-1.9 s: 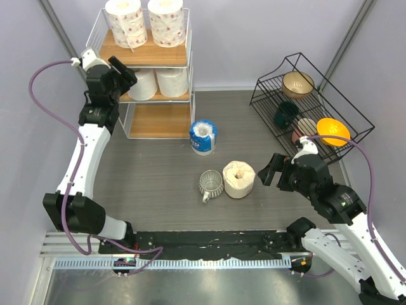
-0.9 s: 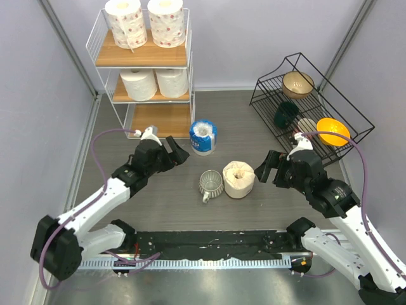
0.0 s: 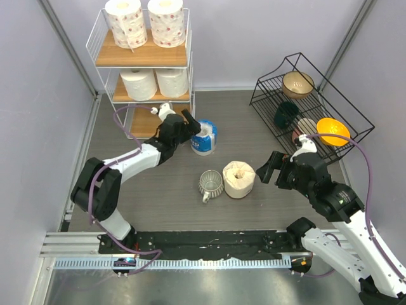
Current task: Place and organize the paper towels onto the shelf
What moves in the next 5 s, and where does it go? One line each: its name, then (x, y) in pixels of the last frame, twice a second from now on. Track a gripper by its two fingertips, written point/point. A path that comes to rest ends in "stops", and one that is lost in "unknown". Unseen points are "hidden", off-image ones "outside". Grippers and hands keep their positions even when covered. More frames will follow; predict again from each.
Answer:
blue-wrapped paper roll: (203, 137) (203, 137) (204, 137) (192, 150) (168, 139) (168, 122) stops
robot's left gripper: (183, 133)/(199, 124) (189, 137)/(204, 131) (191, 136)/(201, 132) (183, 146)/(192, 142) (154, 145)/(162, 139) (155, 124)/(162, 118) (153, 121)/(162, 113) (152, 135)/(165, 123) (162, 143)/(176, 131) (208, 152)/(228, 152) (222, 156)/(239, 163)

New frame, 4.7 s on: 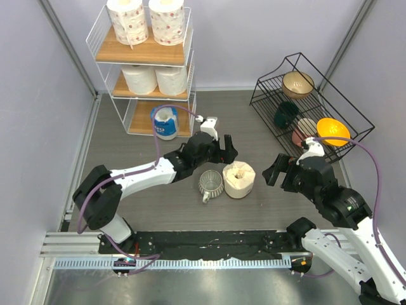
blue-wrapped paper roll: (165, 122) (165, 122) (165, 122) (165, 122) (165, 122) (165, 122) (165, 121) (167, 119) (169, 116) stops
cream-wrapped paper roll: (239, 179) (239, 179) (239, 179) (228, 164) (197, 137) (167, 139) (148, 144) (151, 135) (152, 128) (152, 125) (148, 124)
robot's left gripper: (218, 150)/(237, 153) (223, 162)/(239, 170) (231, 169)/(241, 176) (230, 163)/(237, 166) (185, 130)/(192, 128) (145, 141)/(152, 138) (135, 147)/(141, 142) (137, 132)/(143, 128) (140, 128)/(146, 124) (139, 125)/(146, 121) (135, 126)/(141, 121)

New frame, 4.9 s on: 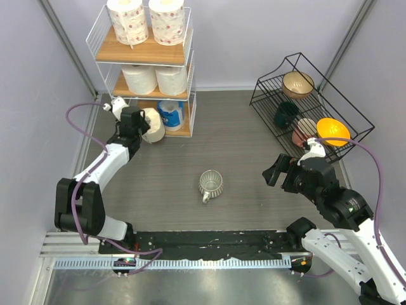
cream-wrapped paper roll: (150, 125) (145, 122) (144, 120) (145, 118) stops
robot's left gripper: (137, 126)/(143, 122) (133, 124)/(139, 119) (133, 120)/(139, 115) (135, 121)/(140, 116) (136, 118)/(141, 113) (134, 118)/(144, 108) (131, 119)/(142, 107) (132, 127)/(143, 113) (132, 151)/(145, 136) (130, 161)/(144, 146) (129, 162)/(144, 148)
robot's right gripper: (264, 173)/(286, 177) (264, 172)/(287, 177) (264, 173)/(286, 177) (263, 172)/(286, 176) (262, 172)/(286, 175) (263, 172)/(286, 175) (263, 172)/(286, 175) (261, 170)/(284, 173) (208, 141)/(231, 137) (184, 127)/(205, 121) (187, 106)/(193, 105)

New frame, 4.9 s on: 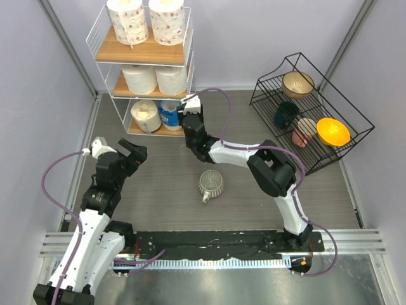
plain white paper roll: (139, 76) (140, 77) (162, 91) (182, 105) (199, 116) stops
plain white paper roll: (171, 76) (173, 78) (196, 94) (218, 108) (236, 118) stops
blue-wrapped paper roll: (172, 114) (173, 115) (192, 129) (210, 142) (224, 152) stops
cream-wrapped paper roll: (146, 116) (147, 117) (165, 131) (181, 143) (196, 153) stops
white wire shelf with wooden tiers: (147, 74) (149, 75) (172, 87) (193, 98) (211, 108) stops
floral paper towel roll: (128, 18) (130, 20) (154, 34) (177, 46) (195, 56) stops
floral paper towel roll: (167, 19) (169, 20) (197, 35) (222, 47) (242, 57) stops
robot's left gripper: (130, 162)/(144, 147) (128, 165)/(143, 150) (124, 167)/(139, 152) (123, 169)/(137, 154) (125, 170)/(140, 156) (127, 169)/(142, 156) (129, 168)/(145, 156) stops
robot's right gripper: (184, 109)/(195, 107) (191, 107)/(192, 107) (209, 121)/(209, 121) (236, 141)/(237, 141) (249, 146)/(262, 146) (268, 138)/(284, 140) (283, 116)/(303, 123) (327, 89)/(349, 103) (295, 91)/(316, 91) (276, 103)/(290, 100) (269, 110)/(279, 105)

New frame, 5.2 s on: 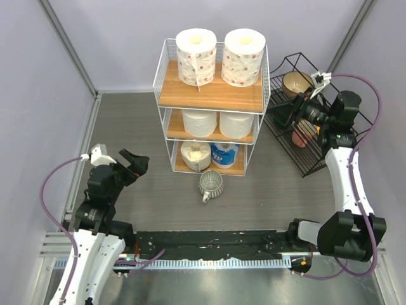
plain white paper roll: (237, 119) (235, 119) (231, 118) stops
robot's left gripper: (131, 168)/(147, 157) (131, 169)/(147, 157) (131, 169)/(147, 158) (131, 170)/(148, 160) (137, 172)/(151, 165) (138, 154)/(154, 144) (177, 172)/(202, 174) (194, 165)/(221, 173) (197, 143)/(225, 151) (198, 134)/(225, 141) (204, 131)/(231, 138)
robot's right gripper: (267, 110)/(276, 104) (254, 111)/(264, 106) (247, 114)/(257, 108) (251, 108)/(263, 104) (288, 94)/(304, 98) (290, 97)/(306, 104) (291, 98)/(307, 105) (289, 103)/(305, 110) (288, 106)/(304, 112) stops

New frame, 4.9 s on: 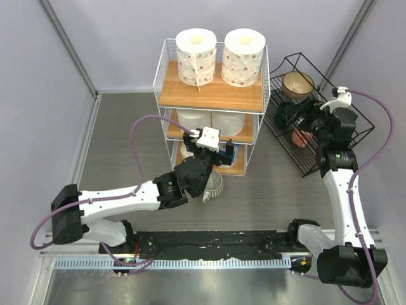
robot's left gripper: (203, 131)/(230, 138) (204, 129)/(231, 136) (202, 124)/(229, 131) (203, 122)/(229, 129) (205, 120)/(231, 126) (205, 118)/(231, 125) (203, 122)/(228, 128) (216, 142)/(242, 156) (147, 40)/(183, 46) (136, 26)/(161, 29) (137, 28)/(159, 32)
robot's right gripper: (288, 107)/(304, 113) (288, 107)/(304, 113) (288, 107)/(304, 113) (288, 108)/(304, 113) (287, 108)/(304, 113) (287, 108)/(304, 113) (287, 108)/(304, 113) (294, 90)/(311, 98) (315, 17)/(333, 27) (302, 16)/(320, 22) (276, 25)/(295, 27)

